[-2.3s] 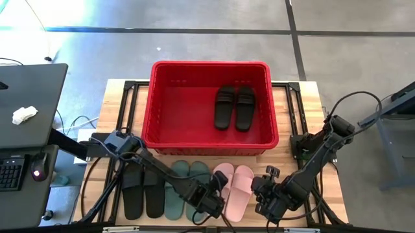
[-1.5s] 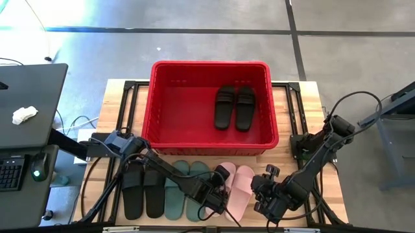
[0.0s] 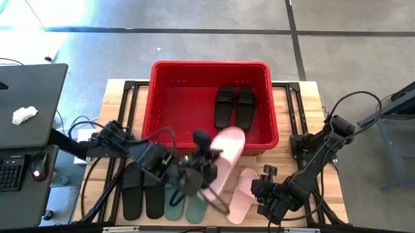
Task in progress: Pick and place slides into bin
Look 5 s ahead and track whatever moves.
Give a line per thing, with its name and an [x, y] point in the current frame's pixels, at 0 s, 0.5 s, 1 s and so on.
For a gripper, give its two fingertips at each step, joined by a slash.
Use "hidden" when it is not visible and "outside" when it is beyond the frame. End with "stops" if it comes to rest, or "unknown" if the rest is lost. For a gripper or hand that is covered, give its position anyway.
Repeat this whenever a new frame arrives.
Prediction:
pink slide: [219, 163] [208, 132] [197, 101] [190, 92] [185, 99] [180, 102] [178, 103] [177, 103] stops
robot's left gripper: [223, 149]/[223, 149] [208, 92]/[208, 92] [195, 76]/[195, 76] [189, 80]/[189, 80] [184, 90]/[184, 90] [177, 91]/[177, 91] [181, 91]/[181, 91] [182, 90]/[181, 94] [181, 91]/[179, 99] [193, 85]/[193, 94] [214, 89]/[212, 96]
robot's right gripper: [254, 193]/[255, 185] [252, 181]/[253, 173] [246, 158]/[249, 151] [246, 139]/[250, 132] [248, 131]/[252, 124] [248, 130]/[252, 123] [248, 128]/[252, 121] [247, 129]/[251, 122] [247, 130]/[251, 123] [247, 131]/[251, 124] [253, 164]/[253, 156]

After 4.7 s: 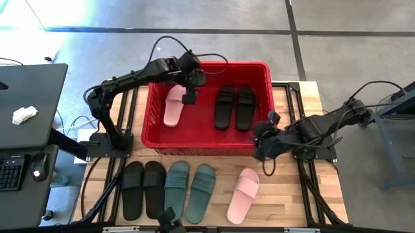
pink slide: [243, 196] [243, 196] [243, 196] [243, 196] [246, 193] [250, 188] [252, 186] stops
robot's left gripper: [202, 83]/[201, 91] [216, 100]/[214, 107] [214, 117]/[212, 123] [200, 119]/[197, 125] stops
robot's right gripper: [247, 138]/[250, 130] [261, 170]/[262, 162] [260, 186]/[261, 178] [244, 202]/[246, 194] [249, 190]/[253, 184] [254, 182]/[256, 179] [251, 185]/[251, 184] [253, 194]/[253, 194] [254, 199]/[257, 192] [259, 185]/[263, 176] [253, 178]/[256, 172]

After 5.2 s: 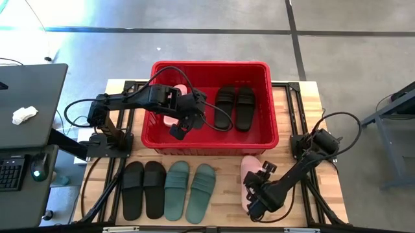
pink slide: [252, 184] [245, 186] [238, 188] [231, 187] [226, 174] [222, 162] [225, 111] [215, 85] [207, 94] [201, 97] [201, 95]
robot's left gripper: [200, 116]/[197, 122] [200, 116]/[197, 122] [200, 116]/[197, 122] [197, 125]/[193, 130] [195, 119]/[191, 125] [191, 111]/[188, 118] [190, 102]/[187, 110] [187, 87]/[186, 95] [187, 90]/[187, 97] [190, 94]/[189, 102] [190, 94]/[189, 102]
robot's right gripper: [254, 176]/[255, 174] [252, 176]/[252, 176] [245, 174]/[245, 174] [233, 177]/[233, 177] [229, 171]/[229, 171] [228, 146]/[228, 146] [230, 96]/[230, 96] [216, 74]/[216, 74] [204, 89]/[204, 89] [199, 90]/[199, 90] [201, 87]/[201, 87]

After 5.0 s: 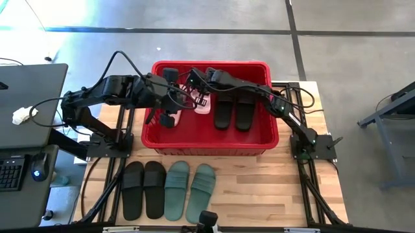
pink slide: [201, 95] [197, 96] [200, 98] [194, 103] stops
robot's left gripper: [190, 94]/[189, 102] [190, 94]/[189, 102] [190, 95]/[189, 102] [190, 95]/[189, 103] [190, 95]/[189, 103] [190, 107]/[188, 114] [181, 149]/[175, 155] [168, 166]/[164, 173] [175, 180]/[172, 186] [177, 187]/[176, 193] [168, 190]/[167, 196]
robot's right gripper: [201, 87]/[201, 87] [198, 90]/[198, 90] [199, 89]/[200, 85] [197, 96]/[198, 93] [197, 97]/[199, 93] [207, 102]/[207, 99] [218, 114]/[218, 110] [224, 140]/[225, 135] [237, 155]/[236, 148] [242, 164]/[241, 157] [248, 189]/[245, 182]

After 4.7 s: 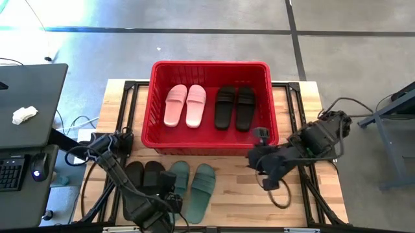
green slide: [176, 190] [176, 190] [177, 189] [177, 188] [178, 186] [179, 191] [182, 197] [193, 204] [202, 146] [194, 100] [191, 94]
robot's left gripper: [174, 188]/[172, 194] [169, 190]/[168, 196] [171, 183]/[171, 189] [175, 179]/[174, 185] [173, 176]/[173, 181] [177, 182]/[177, 183] [182, 186]/[182, 187] [193, 184]/[193, 184] [198, 130]/[198, 130] [192, 83]/[192, 83] [187, 77]/[187, 77]
robot's right gripper: [248, 167]/[247, 160] [244, 184]/[242, 177] [240, 163]/[239, 157] [240, 161]/[239, 154] [241, 160]/[240, 153] [241, 157]/[241, 151] [242, 157]/[241, 151] [245, 161]/[243, 155] [251, 155]/[249, 148] [248, 145]/[248, 138] [244, 131]/[245, 125]

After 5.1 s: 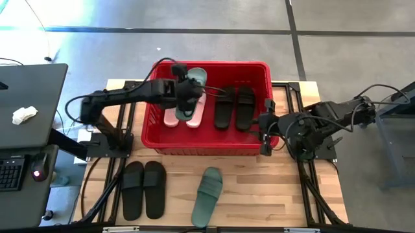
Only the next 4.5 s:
green slide: [191, 94] [185, 96] [180, 98] [175, 100] [174, 101] stops
robot's left gripper: [189, 80]/[189, 80] [177, 86]/[177, 86] [174, 86]/[174, 86] [174, 86]/[174, 87] [171, 90]/[171, 91] [171, 89]/[170, 94] [171, 86]/[169, 93] [174, 83]/[173, 90] [176, 87]/[175, 94] [187, 85]/[187, 93]

